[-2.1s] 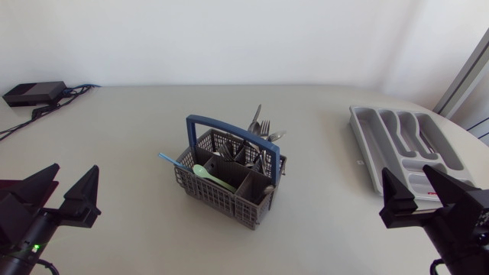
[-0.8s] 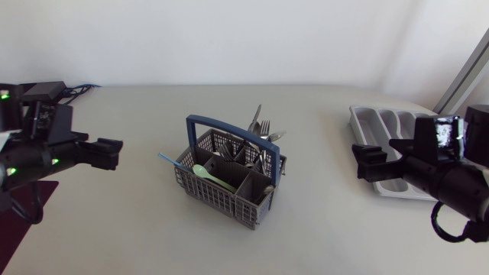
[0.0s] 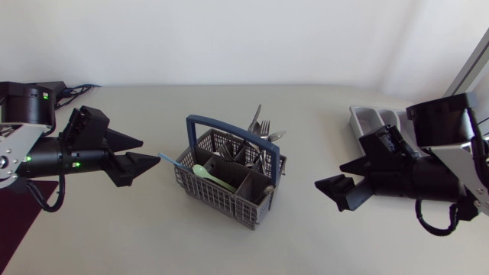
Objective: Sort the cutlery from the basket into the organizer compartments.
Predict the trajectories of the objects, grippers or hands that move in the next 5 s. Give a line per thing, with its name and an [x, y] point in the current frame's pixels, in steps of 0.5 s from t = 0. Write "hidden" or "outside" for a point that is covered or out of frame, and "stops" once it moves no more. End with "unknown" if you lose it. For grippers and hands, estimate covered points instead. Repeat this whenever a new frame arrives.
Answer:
gray cutlery basket with blue handle: [230, 173] [230, 173] [232, 172] [238, 165] [238, 154] stops
long blue plastic clip: [180, 166] [180, 166] [182, 166] [191, 167] [195, 161] [197, 161] [199, 163] stops
light green plastic spoon: [213, 179] [213, 179] [216, 178] [228, 173] [230, 163] stops
robot's left gripper: [145, 154] [151, 164] [176, 169] [189, 174] [191, 163] [189, 165] [191, 168] [172, 166] [182, 167] [188, 164] [195, 163]
robot's right gripper: [334, 177] [306, 183] [282, 179] [291, 159] [288, 147] [298, 146] [299, 150] [306, 162] [303, 167] [298, 170] [299, 176]

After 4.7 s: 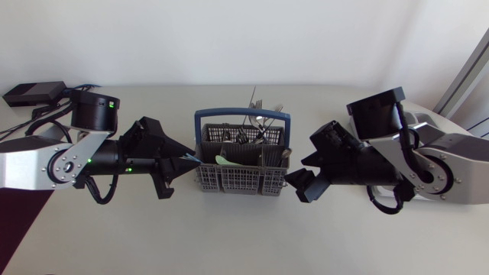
long blue plastic clip: [200, 162] [202, 162] [202, 160] [199, 146] [191, 120] [197, 117] [218, 135] [218, 141] [218, 147] [247, 135] [284, 120]
robot's left gripper: [192, 161] [195, 161] [195, 154] [193, 131] [170, 87] [182, 97] [203, 111] [201, 113] [204, 114] [205, 107] [150, 23]
robot's right gripper: [298, 171] [299, 176] [298, 178] [296, 181] [288, 173] [262, 150] [234, 145] [224, 146] [221, 150] [220, 152] [244, 147]

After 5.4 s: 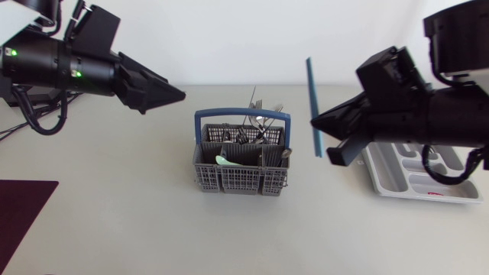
long blue plastic clip: [314, 108] [363, 121] [395, 145] [389, 153] [383, 160] stops
light green plastic spoon: [233, 164] [233, 164] [233, 164] [233, 164] [233, 164] [233, 165] [233, 165] [235, 154] [236, 144] [242, 140] [252, 142]
robot's left gripper: [169, 91] [192, 142] [197, 150] [203, 148] [209, 158] [214, 156] [216, 156] [218, 160] [220, 134] [216, 123] [222, 121]
robot's right gripper: [319, 122] [396, 126] [396, 151] [388, 154] [388, 157] [389, 157] [389, 156] [388, 158] [386, 159] [382, 148] [354, 140]

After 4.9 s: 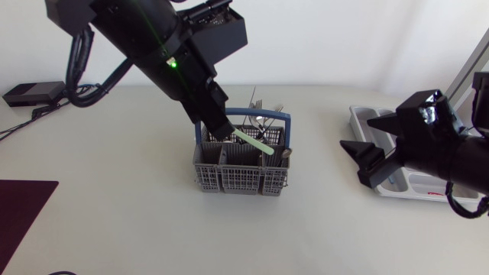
light green plastic spoon: [246, 137] [273, 159] [287, 173] [290, 172] [289, 170] [196, 216] [191, 220] stops
robot's left gripper: [218, 118] [247, 142] [265, 157] [270, 155] [270, 155] [275, 113] [229, 112] [181, 174] [178, 206] [186, 220] [190, 222]
robot's right gripper: [360, 134] [330, 157] [301, 171] [290, 171] [291, 171] [297, 184] [302, 183] [306, 185] [305, 187] [306, 186] [310, 185]

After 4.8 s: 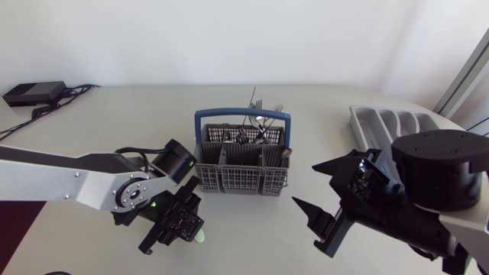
light green plastic spoon: [191, 220] [193, 219] [194, 220] [196, 226] [224, 212] [280, 178] [308, 163] [312, 161] [315, 160] [318, 164] [328, 166]
robot's left gripper: [187, 224] [191, 222] [191, 224] [191, 230] [226, 208] [275, 178] [306, 166] [308, 161] [308, 160] [308, 158] [294, 101]
robot's right gripper: [309, 186] [314, 182] [318, 182] [319, 183] [318, 186] [316, 185] [304, 173] [300, 173] [298, 175] [298, 178] [313, 181]

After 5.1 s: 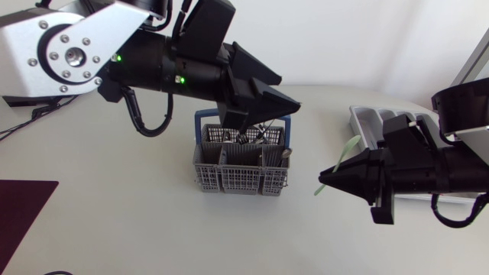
light green plastic spoon: [338, 164] [380, 157] [414, 160] [428, 171] [441, 182] [444, 189] [437, 192] [433, 193] stops
robot's left gripper: [282, 96] [260, 115] [270, 138] [276, 153] [274, 155] [278, 161] [276, 160] [273, 159] [259, 166] [252, 159] [251, 160]
robot's right gripper: [327, 177] [370, 166] [414, 169] [442, 177] [450, 191] [446, 190] [454, 170] [403, 151] [338, 148] [308, 148] [292, 142]

